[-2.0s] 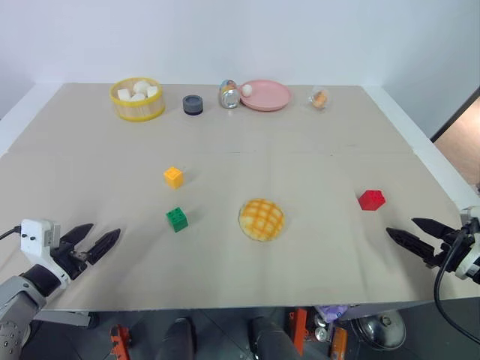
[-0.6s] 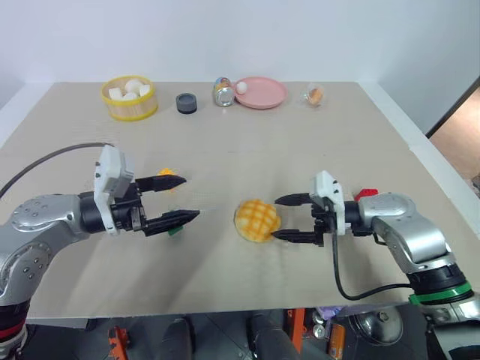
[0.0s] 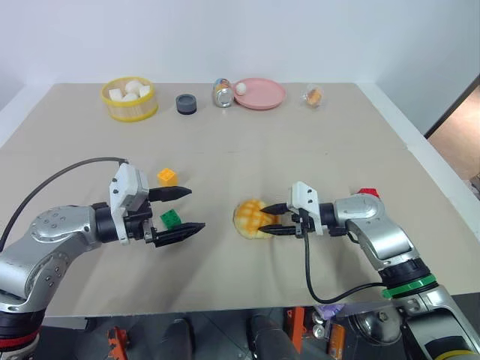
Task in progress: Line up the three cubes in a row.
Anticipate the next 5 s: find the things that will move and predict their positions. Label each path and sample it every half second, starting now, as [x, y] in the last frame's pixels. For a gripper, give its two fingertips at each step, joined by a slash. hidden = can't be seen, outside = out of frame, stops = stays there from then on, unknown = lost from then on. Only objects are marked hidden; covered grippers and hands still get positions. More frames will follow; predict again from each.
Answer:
round golden bread bun: [256, 219] [264, 203] [323, 158] [396, 141] [401, 182] [407, 184] [409, 186] [407, 186] stops
left gripper: [192, 191]/[205, 224] [196, 190]/[210, 223] [206, 191]/[219, 224] [214, 193]/[226, 227] [217, 193]/[228, 227] [223, 196]/[233, 229] [241, 188]/[248, 223] [247, 193]/[253, 229] [246, 194]/[251, 230] [245, 191]/[251, 227] [241, 188]/[247, 223]
right gripper: [259, 210]/[258, 229] [270, 195]/[266, 212] [333, 152]/[321, 164] [404, 135]/[387, 142] [401, 173]/[385, 176] [420, 140]/[388, 146] [437, 193]/[397, 199] [402, 223]/[369, 227] [392, 218]/[359, 220] [379, 205]/[348, 209] [374, 198]/[347, 200]

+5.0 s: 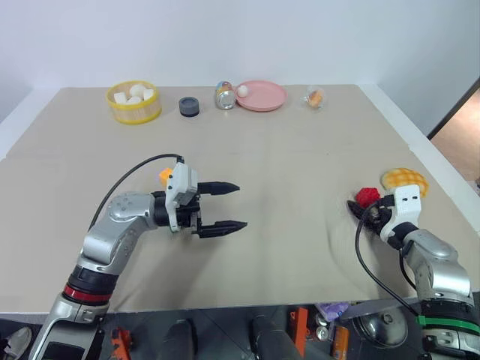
round golden bread bun: [405, 184] [401, 183] [406, 185] [405, 185] [404, 184] [405, 185] [409, 187] [414, 191] [413, 190] [410, 187] [406, 184]
red cube: [367, 197] [342, 192] [294, 219] [277, 230] [278, 232] [282, 231] [286, 232] [290, 234] [288, 234] [285, 233] [283, 232]
left gripper: [241, 188]/[247, 223] [224, 188]/[231, 223] [193, 198]/[200, 238] [182, 201]/[191, 242] [181, 202]/[190, 244] [179, 202]/[188, 243] [177, 200]/[186, 239] [173, 196]/[183, 235] [158, 201]/[172, 234] [146, 211]/[164, 238] [143, 220]/[162, 244]
right gripper: [374, 198]/[347, 200] [347, 190]/[328, 196] [297, 212]/[288, 230] [279, 220]/[273, 241] [279, 221]/[273, 243] [284, 221]/[278, 242] [287, 220]/[285, 245] [290, 219]/[295, 250] [291, 200]/[294, 230] [278, 176]/[277, 205] [264, 156]/[261, 185]

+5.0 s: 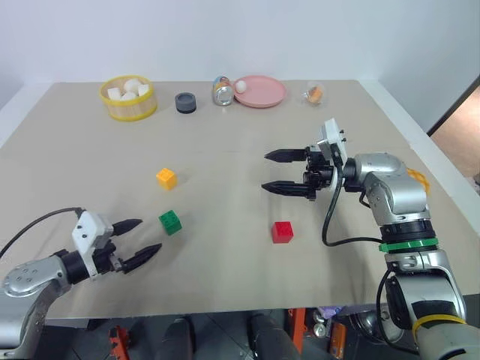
green cube: [170, 222] [170, 222] [170, 222] [171, 222] [175, 221] [212, 227] [237, 230] [243, 232] stops
yellow cube: [167, 178] [167, 178] [167, 178] [167, 178] [169, 178] [172, 178] stops
left gripper: [143, 220]/[162, 244] [152, 216]/[169, 239] [161, 212]/[177, 235] [164, 213]/[180, 236] [170, 218]/[182, 230] [210, 222]/[217, 237] [234, 224]/[238, 240] [241, 227]/[245, 242] [245, 224]/[248, 244] [248, 219]/[251, 251] [197, 223]/[200, 257]
right gripper: [264, 156]/[261, 185] [266, 155]/[262, 184] [269, 155]/[263, 184] [269, 152]/[263, 181] [270, 150]/[263, 180] [292, 164]/[288, 196] [312, 188]/[310, 223] [311, 197]/[308, 233] [308, 193]/[306, 229] [308, 191]/[306, 225] [307, 182]/[306, 218]

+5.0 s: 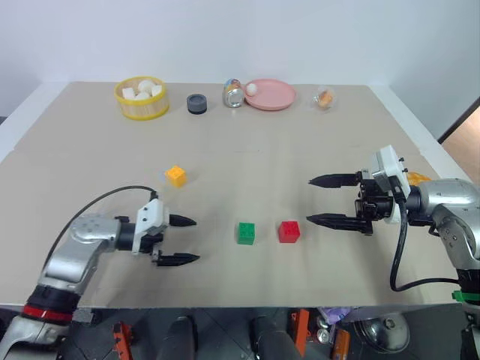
yellow cube: [175, 176] [175, 176] [175, 176] [175, 176] [177, 185] [184, 209] [209, 233] [208, 235] [202, 233] stops
left gripper: [197, 223]/[200, 257] [157, 202]/[179, 221] [160, 193]/[180, 207] [164, 181]/[183, 191] [171, 185]/[184, 193] [180, 204]/[187, 218] [206, 228]/[211, 245] [205, 229]/[209, 246] [200, 228]/[204, 245] [197, 227]/[201, 246] [196, 222]/[200, 252]
right gripper: [307, 182]/[306, 218] [288, 169]/[285, 203] [287, 166]/[283, 200] [287, 166]/[282, 200] [288, 166]/[283, 200] [289, 167]/[284, 200] [291, 172]/[288, 206] [300, 186]/[300, 221] [299, 183]/[298, 218] [299, 180]/[298, 216] [299, 179]/[298, 215]

